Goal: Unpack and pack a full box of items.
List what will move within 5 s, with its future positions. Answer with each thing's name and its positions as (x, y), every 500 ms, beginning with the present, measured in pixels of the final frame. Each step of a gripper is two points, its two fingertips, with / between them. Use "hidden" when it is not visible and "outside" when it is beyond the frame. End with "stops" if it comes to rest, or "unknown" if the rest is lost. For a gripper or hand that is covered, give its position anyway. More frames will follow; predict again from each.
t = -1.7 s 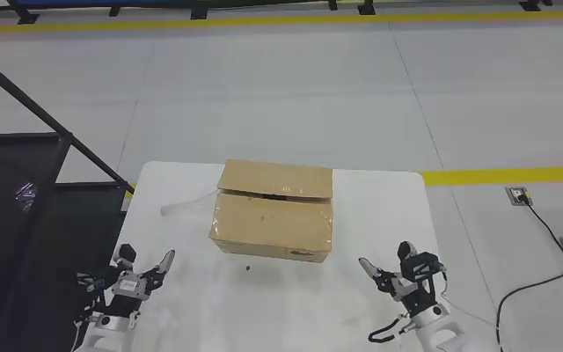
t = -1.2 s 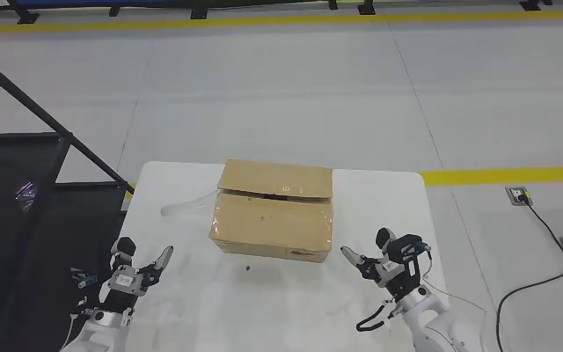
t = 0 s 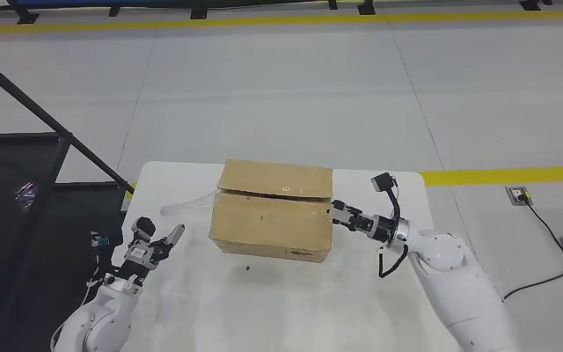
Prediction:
robot's left gripper: (143, 220)/(184, 227) (146, 219)/(187, 229) (166, 229)/(206, 249) (182, 239)/(222, 266) (182, 239)/(222, 266) (183, 239)/(223, 265) (176, 240)/(217, 263) (176, 241)/(217, 264) (176, 240)/(215, 261) (150, 226)/(190, 228) (183, 222)/(222, 231)
robot's right gripper: (329, 212)/(329, 209) (345, 243)/(327, 226) (321, 307)/(322, 269) (338, 246)/(323, 234) (334, 234)/(320, 231) (318, 182)/(314, 204) (309, 135)/(318, 153) (294, 136)/(320, 150) (289, 132)/(308, 148) (266, 177)/(271, 193) (255, 177)/(273, 194)

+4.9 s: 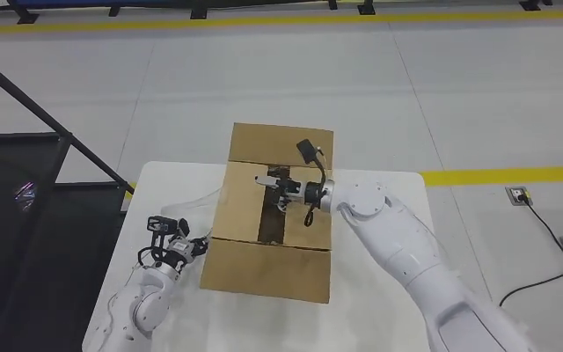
robot's left gripper: (181, 222)/(220, 230) (185, 225)/(224, 236) (164, 230)/(202, 235) (174, 231)/(213, 249) (180, 216)/(226, 234) (150, 217)/(198, 223) (137, 230)/(183, 229) (128, 222)/(175, 223) (164, 193)/(219, 221) (246, 185)/(289, 204) (255, 195)/(292, 208)
robot's right gripper: (257, 177)/(272, 193) (247, 182)/(272, 200) (242, 186)/(260, 209) (238, 174)/(246, 197) (200, 184)/(213, 196) (213, 185)/(216, 188) (261, 203)/(249, 194) (283, 222)/(266, 204) (337, 243)/(315, 211) (384, 273)/(361, 238) (374, 274)/(353, 237)

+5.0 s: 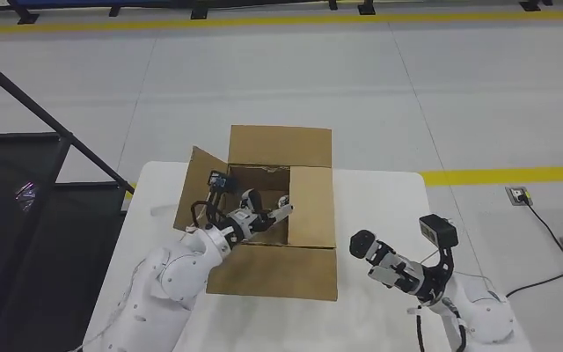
robot's left gripper: (255, 195)/(292, 208) (280, 213)/(303, 208) (290, 209)/(310, 203) (312, 194)/(331, 189) (347, 203)/(379, 201) (352, 213)/(389, 209) (339, 171)/(369, 168) (218, 179)/(226, 181) (195, 192)/(197, 195) (171, 191)/(158, 177) (172, 191)/(158, 177)
robot's right gripper: (374, 274)/(353, 237) (387, 267)/(365, 237) (390, 267)/(367, 238) (413, 266)/(384, 231) (478, 288)/(437, 245) (481, 290)/(439, 247) (402, 278)/(396, 229) (278, 249)/(310, 203) (271, 239)/(308, 200) (276, 232)/(312, 201) (282, 232)/(307, 212)

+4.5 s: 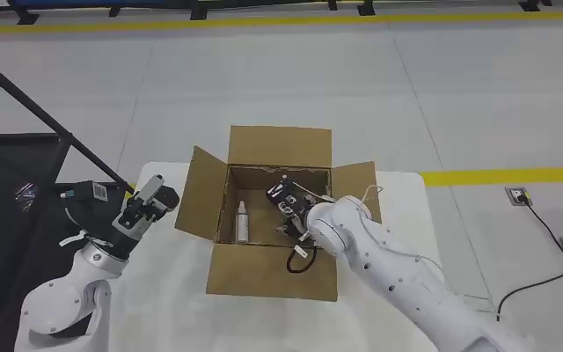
small spray can: (298, 223) hidden (304, 202) (395, 213) (411, 226) (405, 233) stops
robot's right gripper: (276, 232)/(312, 201) (282, 232)/(307, 212) (287, 202)/(298, 194) (403, 205)/(423, 204) (406, 226)/(421, 227) (397, 231)/(415, 232) (396, 198)/(454, 209) (281, 203)/(330, 173) (266, 216)/(306, 193) (272, 209)/(300, 199) (274, 208)/(290, 202)

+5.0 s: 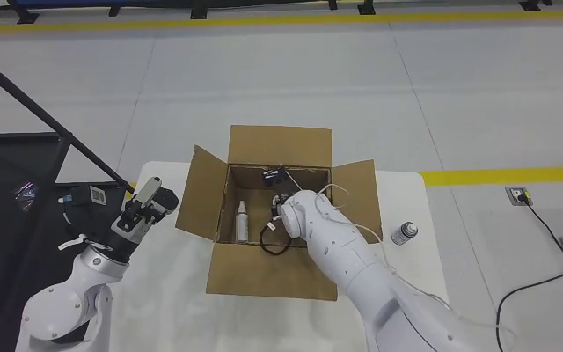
round patterned container: (281, 204) (266, 199) (269, 200) (346, 221) (410, 262) (398, 275) (388, 271) (388, 271) (387, 272) hidden hidden
robot's left gripper: (170, 193)/(155, 180) (170, 193)/(155, 180) (170, 193)/(155, 180) (170, 193)/(155, 180) (170, 193)/(155, 180) (170, 193)/(155, 180) (170, 193)/(155, 180) (170, 193)/(155, 180) (170, 193)/(155, 180) (158, 196)/(138, 183) (148, 196)/(122, 181)
robot's right gripper: (274, 208)/(290, 202) (257, 199)/(269, 193) (253, 205)/(266, 197) (335, 226)/(355, 219) (409, 260)/(428, 262) (390, 276)/(406, 276) (381, 271)/(397, 272) (374, 270)/(401, 272) (373, 246)/(426, 251) (299, 196)/(359, 176) (259, 221)/(311, 198)

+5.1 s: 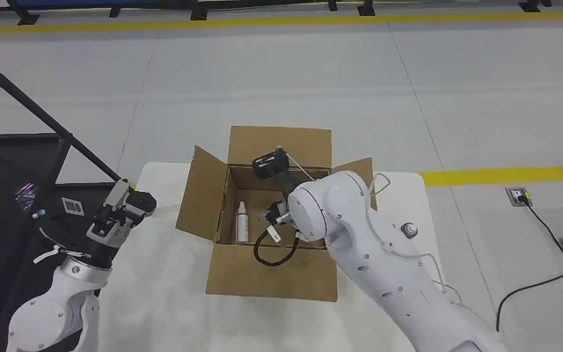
robot's left gripper: (148, 196)/(123, 181) (134, 199)/(105, 183) (105, 188)/(68, 167) (105, 188)/(68, 167) (105, 188)/(68, 167) (102, 189)/(65, 167) (106, 187)/(77, 160) (106, 187)/(77, 160) (134, 199)/(136, 176) (170, 223)/(197, 209) (170, 231)/(196, 216)
robot's right gripper: (258, 219)/(310, 196) (249, 219)/(300, 199) (246, 236)/(293, 218) (249, 246)/(293, 222) (244, 226)/(288, 206) (245, 211)/(290, 192) (250, 224)/(293, 202) (250, 224)/(293, 202) (245, 221)/(288, 199) (243, 214)/(285, 199) (243, 213)/(285, 200)

